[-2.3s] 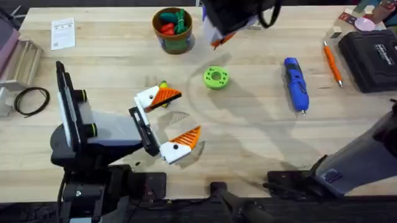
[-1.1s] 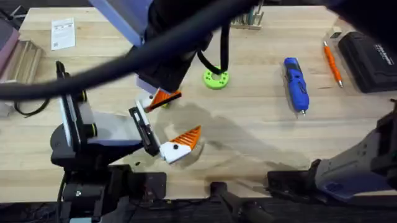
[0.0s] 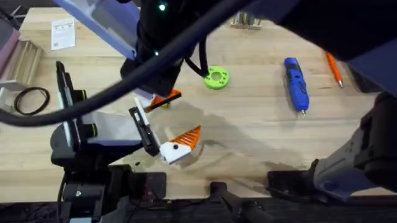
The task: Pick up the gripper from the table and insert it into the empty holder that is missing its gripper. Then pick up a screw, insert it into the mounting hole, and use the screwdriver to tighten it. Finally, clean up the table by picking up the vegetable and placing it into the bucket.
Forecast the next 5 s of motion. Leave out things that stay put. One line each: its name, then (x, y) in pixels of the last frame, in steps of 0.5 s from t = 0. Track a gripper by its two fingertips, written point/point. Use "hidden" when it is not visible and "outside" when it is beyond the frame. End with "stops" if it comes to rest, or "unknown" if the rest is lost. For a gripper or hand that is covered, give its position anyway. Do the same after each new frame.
right gripper: (150, 95)/(153, 95) (150, 96)/(153, 95) (150, 97)/(153, 95) (150, 97)/(153, 95) (150, 97)/(153, 95) (150, 97)/(153, 95) (150, 97)/(153, 95) (150, 97)/(153, 95) (150, 97)/(153, 96) (147, 99)/(157, 92) (141, 103)/(167, 80)

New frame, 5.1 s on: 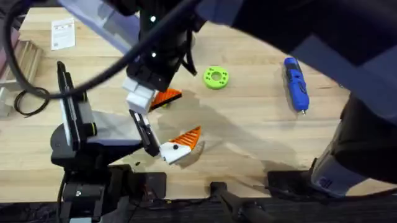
small black screw: hidden (151, 97) (151, 97) (152, 98) (155, 104) (158, 111) stops
left gripper: (182, 95)/(200, 126) (182, 95)/(200, 126) (182, 95)/(200, 126) (182, 96)/(200, 125) (185, 101)/(196, 119) (189, 106)/(193, 113) stops
right gripper: (140, 104)/(169, 78) (177, 58)/(213, 37) (239, 46)/(279, 38) (274, 67)/(311, 68) (278, 65)/(316, 69) (283, 64)/(322, 70) (283, 67)/(320, 71) (280, 71)/(315, 73) (277, 76)/(309, 74) (278, 78)/(304, 76) (281, 79)/(299, 78)

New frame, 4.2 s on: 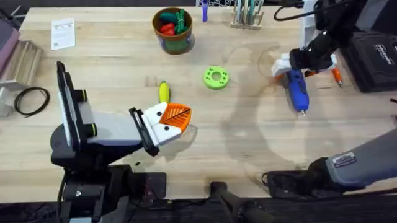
blue electric screwdriver: (297, 85) (294, 85) (291, 85) (298, 76) (300, 31) (274, 4) (228, 0) (198, 16) (184, 27) (171, 37) (161, 44)
right gripper: (276, 78)/(306, 75) (279, 78)/(302, 77) (282, 78)/(298, 78) (289, 68)/(307, 68) (293, 14)/(312, 16) outside outside outside outside outside (149, 35)/(158, 16)

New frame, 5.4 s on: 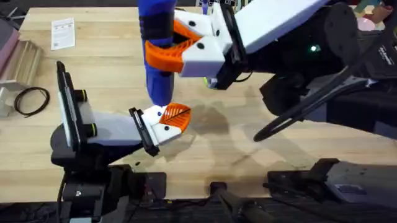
blue electric screwdriver: (159, 46) (152, 54) (147, 59) (144, 61) (142, 60) (141, 61) stops
right gripper: (146, 45)/(155, 24) (140, 61)/(150, 34) (135, 71)/(146, 42) (133, 76)/(145, 44) (131, 74)/(142, 42) (131, 74)/(141, 43) (131, 73)/(141, 43) (130, 72)/(141, 42) stops

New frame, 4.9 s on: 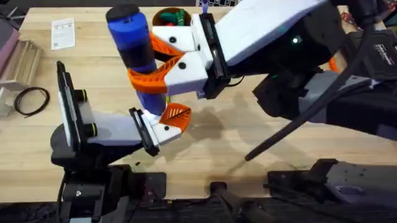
blue electric screwdriver: (138, 59) (137, 61) (131, 41) (136, 31) (221, 25) (275, 51) (279, 64) (275, 68) (272, 71) stops
small black screw: hidden hidden (159, 113) (159, 113) (159, 113) (159, 113) (158, 111) (154, 104) (150, 97) (131, 82) (109, 66)
left gripper: (190, 108)/(191, 110) (190, 108)/(191, 110) (190, 108)/(191, 110) (190, 108)/(191, 110) (190, 108)/(191, 110) (190, 108)/(191, 110) (188, 106)/(192, 112) (184, 100)/(195, 116) (180, 94)/(197, 120) (164, 79)/(190, 105) (142, 65)/(177, 83)
right gripper: (128, 71)/(138, 41) (127, 73)/(137, 42) (119, 61)/(131, 26) (102, 6)/(115, 0) outside (257, 55)/(266, 43) (262, 64)/(271, 51) (259, 53)/(278, 39) (256, 43)/(285, 27) (267, 35)/(306, 26) (283, 36)/(328, 38)

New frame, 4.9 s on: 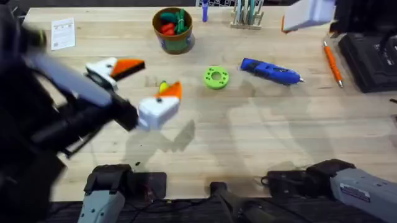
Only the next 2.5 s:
yellow toy corn: (164, 94) (164, 94) (164, 94) (164, 94) (164, 94) (166, 28)
left gripper: (145, 63)/(179, 82) (132, 74)/(172, 85) (120, 85)/(165, 88) (145, 95)/(180, 95) (158, 93)/(170, 94) (161, 27)/(173, 29)
right gripper: (283, 30)/(329, 32) (280, 59)/(325, 61) (277, 88)/(320, 90) (270, 89)/(312, 89) stops

